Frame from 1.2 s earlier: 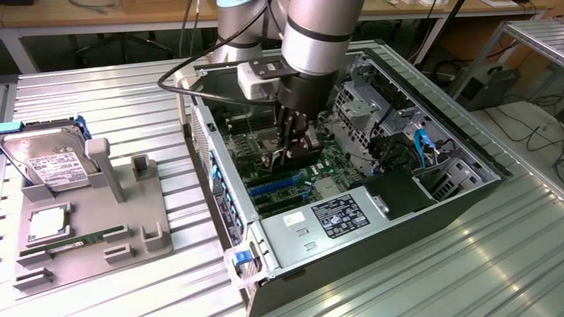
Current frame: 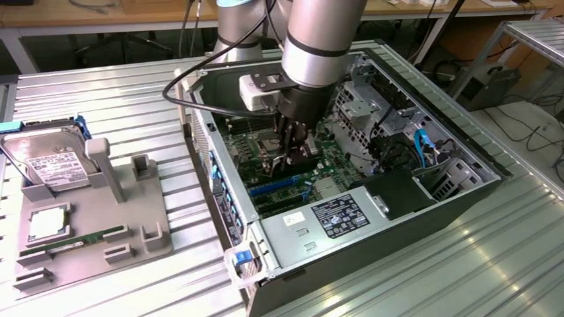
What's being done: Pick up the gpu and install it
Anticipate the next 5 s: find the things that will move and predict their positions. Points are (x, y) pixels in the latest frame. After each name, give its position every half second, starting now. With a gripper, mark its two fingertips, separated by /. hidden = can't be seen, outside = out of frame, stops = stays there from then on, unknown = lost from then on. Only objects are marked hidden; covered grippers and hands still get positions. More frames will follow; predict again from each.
gripper: (283, 161)/(287, 168) (282, 163)/(286, 170) (281, 165)/(285, 172) (281, 166)/(285, 173) (279, 167)/(283, 174) (278, 169)/(282, 176) (277, 171)/(281, 178) (276, 172)/(280, 180) (276, 171)/(281, 180) (277, 165)/(282, 176) (277, 161)/(283, 171)

